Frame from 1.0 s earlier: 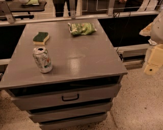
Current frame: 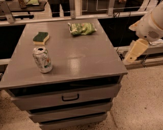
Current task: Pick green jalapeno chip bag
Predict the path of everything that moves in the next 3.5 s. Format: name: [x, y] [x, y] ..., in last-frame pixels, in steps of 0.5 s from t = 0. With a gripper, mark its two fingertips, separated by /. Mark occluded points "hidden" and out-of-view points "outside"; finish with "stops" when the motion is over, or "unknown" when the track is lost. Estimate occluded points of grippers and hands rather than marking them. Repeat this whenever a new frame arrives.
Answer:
green jalapeno chip bag: [82, 29] [82, 29] [82, 29] [82, 29] [82, 29] [81, 29] [80, 29] [81, 25]
robot gripper: [126, 64]/[124, 56] [109, 51]/[110, 46] [95, 42]/[97, 36] [86, 36]/[89, 31] [84, 35]/[87, 29] [84, 33]/[87, 28] [87, 29]/[88, 26] [89, 22]/[90, 19]

